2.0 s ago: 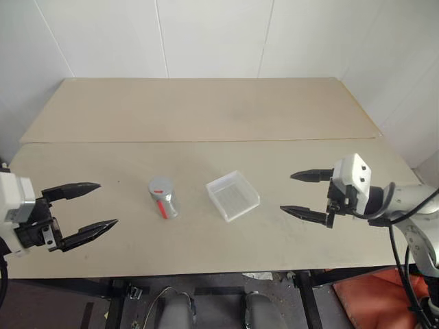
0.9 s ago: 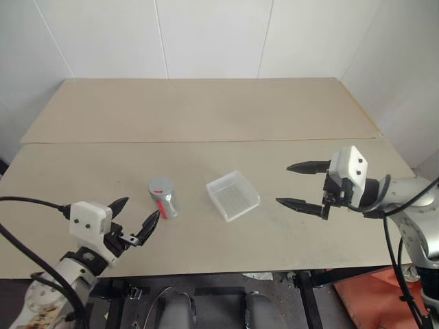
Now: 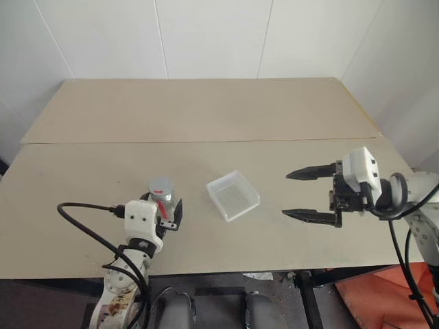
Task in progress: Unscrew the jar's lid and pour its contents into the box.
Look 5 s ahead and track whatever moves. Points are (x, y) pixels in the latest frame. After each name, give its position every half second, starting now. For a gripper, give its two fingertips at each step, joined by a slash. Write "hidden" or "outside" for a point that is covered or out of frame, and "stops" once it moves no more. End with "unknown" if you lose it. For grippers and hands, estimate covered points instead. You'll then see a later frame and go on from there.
silver jar with red stripe: (164, 201) (164, 201) (165, 197) (174, 186) (194, 174) (201, 175) (201, 182) (198, 184) (190, 176) (190, 176) (178, 181)
grey lid with red mark: (160, 186) (160, 186) (162, 182) (173, 170) (193, 153) (199, 153) (200, 161) (196, 163) (187, 155) (187, 155) (175, 162)
left gripper: (150, 192)/(181, 198) (152, 185)/(185, 190) (155, 181)/(184, 184) (169, 171)/(189, 176) (203, 160)/(212, 173) (213, 161)/(218, 178) (214, 171)/(219, 189) (211, 173)/(214, 192) (205, 161)/(208, 179) (205, 162)/(209, 179) (196, 167)/(196, 185)
right gripper: (285, 177)/(281, 211) (286, 177)/(283, 211) (286, 172)/(282, 208) (262, 159)/(254, 193) (211, 132)/(197, 162) (194, 135)/(187, 164) (186, 149)/(192, 175) (184, 151)/(195, 178) (197, 129)/(191, 164) (189, 132)/(176, 162) (233, 126)/(217, 151)

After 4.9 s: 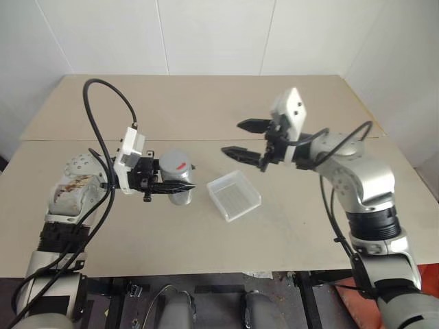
silver jar with red stripe: (178, 182) (181, 179) (185, 176) (185, 177) (189, 177) (190, 175) (187, 175) (189, 175) (189, 175) (188, 175) (185, 179)
grey lid with red mark: (174, 162) (178, 159) (181, 156) (181, 157) (185, 156) (187, 154) (183, 155) (185, 155) (185, 155) (184, 154) (241, 123)
left gripper: (195, 167)/(195, 186) (198, 164)/(199, 183) (201, 162)/(203, 179) (202, 162)/(203, 180) (206, 161)/(207, 180) (207, 160)/(209, 178) (203, 160)/(205, 178) (206, 160)/(207, 178) (206, 160)/(207, 178) (205, 160)/(206, 178) (202, 168)/(202, 186)
right gripper: (237, 125)/(221, 149) (219, 130)/(204, 157) (201, 134)/(187, 164) (210, 129)/(196, 160) (197, 128)/(183, 158) (187, 131)/(172, 161) (209, 125)/(194, 155) (189, 132)/(175, 166) (180, 135)/(166, 168) (176, 139)/(165, 165) (235, 110)/(224, 127)

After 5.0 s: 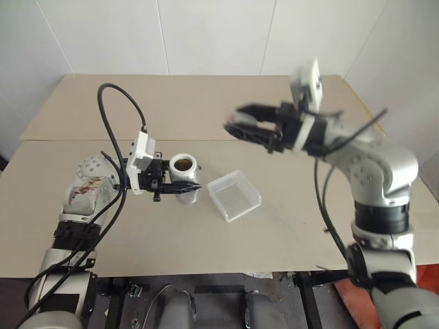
silver jar with red stripe: (185, 179) (179, 171) (194, 139) (210, 139) (225, 139) (199, 133) (211, 113) (232, 131) (231, 133) (202, 135) (192, 168)
grey lid with red mark: (241, 123) (294, 197) (298, 199) (300, 199) (302, 199) stops
left gripper: (202, 168)/(202, 186) (193, 160)/(198, 176) (206, 123)/(208, 142) (225, 129)/(221, 142) (243, 135)/(235, 142) (196, 121)/(210, 134) (225, 104)/(219, 116) (252, 130)/(241, 136) (250, 127)/(239, 135) (193, 123)/(214, 134) (183, 158)/(206, 163)
right gripper: (235, 110)/(224, 127) (292, 184)/(276, 192) (285, 160)/(268, 179) (276, 162)/(261, 184) (266, 165)/(253, 189) (262, 166)/(248, 189) (262, 166)/(249, 190) (270, 168)/(257, 193) (279, 169)/(266, 194) (277, 167)/(264, 192) (275, 167)/(262, 192)

